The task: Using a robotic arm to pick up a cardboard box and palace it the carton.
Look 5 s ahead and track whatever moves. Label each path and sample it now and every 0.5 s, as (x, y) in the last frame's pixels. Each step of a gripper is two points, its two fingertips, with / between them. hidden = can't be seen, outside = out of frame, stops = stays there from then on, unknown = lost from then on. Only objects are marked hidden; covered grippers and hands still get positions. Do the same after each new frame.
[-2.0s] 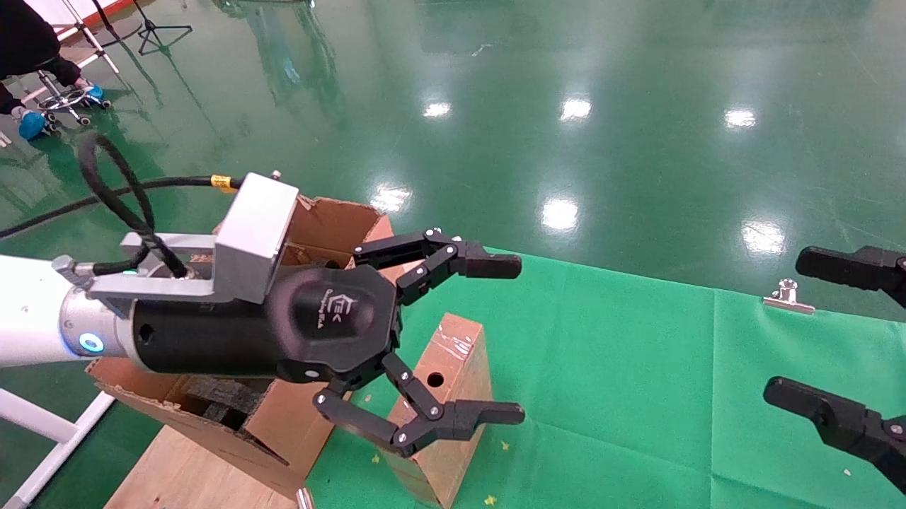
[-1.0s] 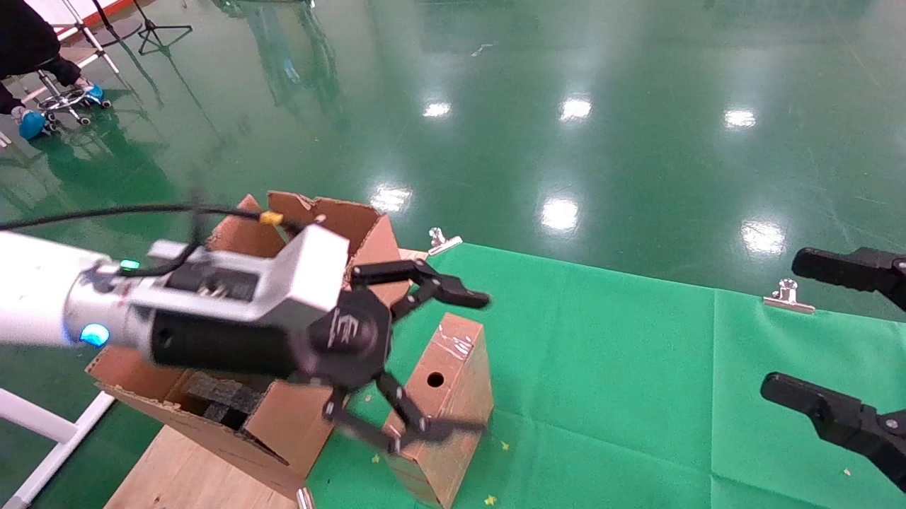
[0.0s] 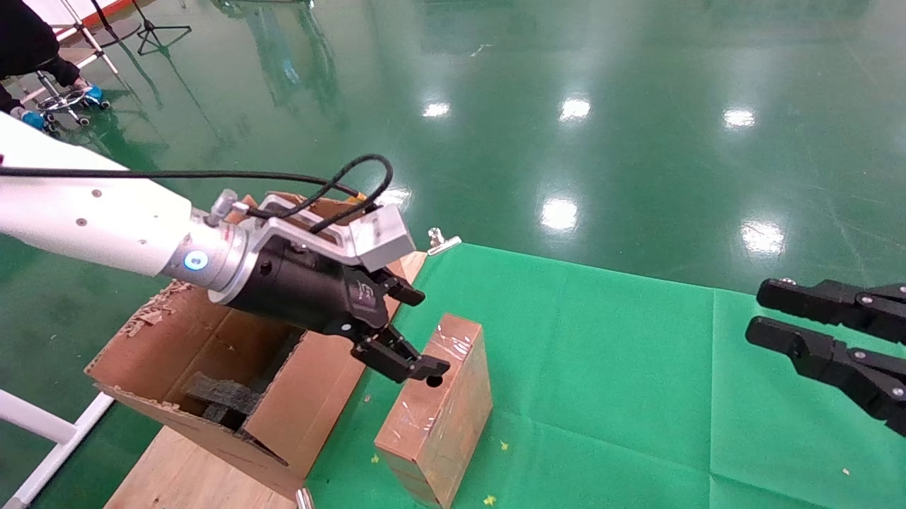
small brown cardboard box: (436, 409) (436, 409) (435, 408) (433, 407) (432, 408) (430, 410) (363, 372) (253, 306) (192, 275) (205, 297) (218, 319)
robot's left gripper: (470, 398)/(452, 334) (476, 415)/(450, 357) (476, 432)/(453, 371) (475, 432)/(452, 371) (476, 429)/(456, 376) (477, 405)/(466, 375) (402, 231)/(395, 215) (245, 204)/(235, 191) (231, 249)/(220, 240) (227, 276)/(216, 268) (242, 310)/(231, 303)

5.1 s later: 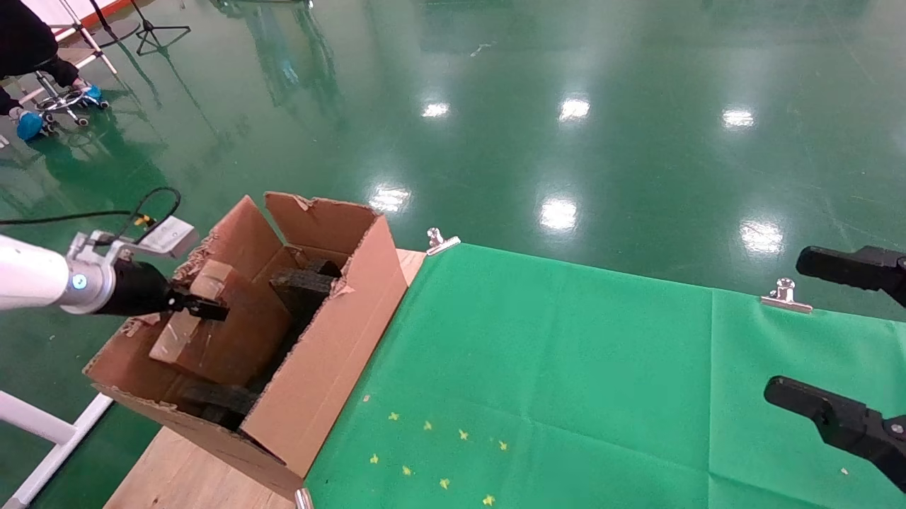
small brown cardboard box: (221, 324) (227, 332) (245, 336) (266, 358) stops
robot's left gripper: (243, 315)/(233, 308) (246, 321)/(235, 314) (249, 317)/(232, 306) (274, 254)/(245, 231) (292, 244)/(259, 215) (364, 236)/(336, 201) (438, 251)/(415, 202) (503, 304)/(486, 228) (558, 452)/(556, 309) outside/(570, 341) (564, 490)/(565, 330)

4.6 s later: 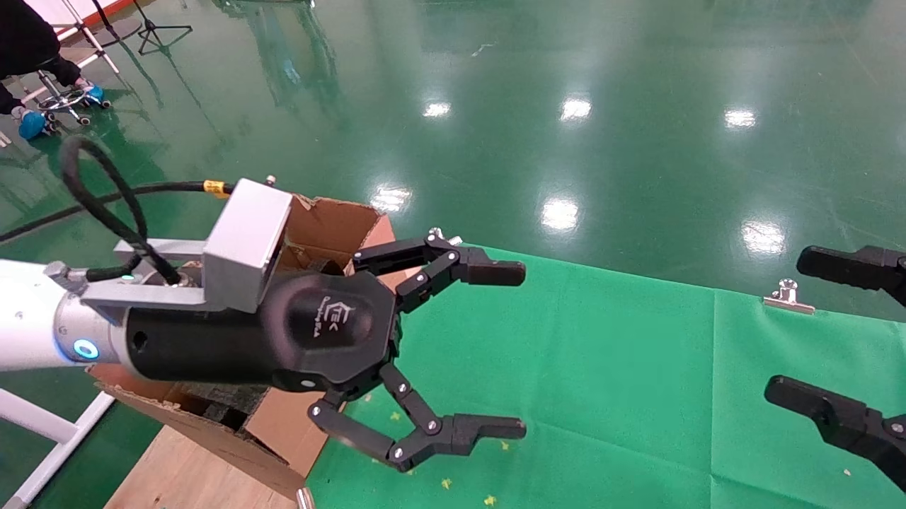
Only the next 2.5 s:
robot's left gripper: (566, 504)/(568, 337) (564, 488)/(565, 329) stops

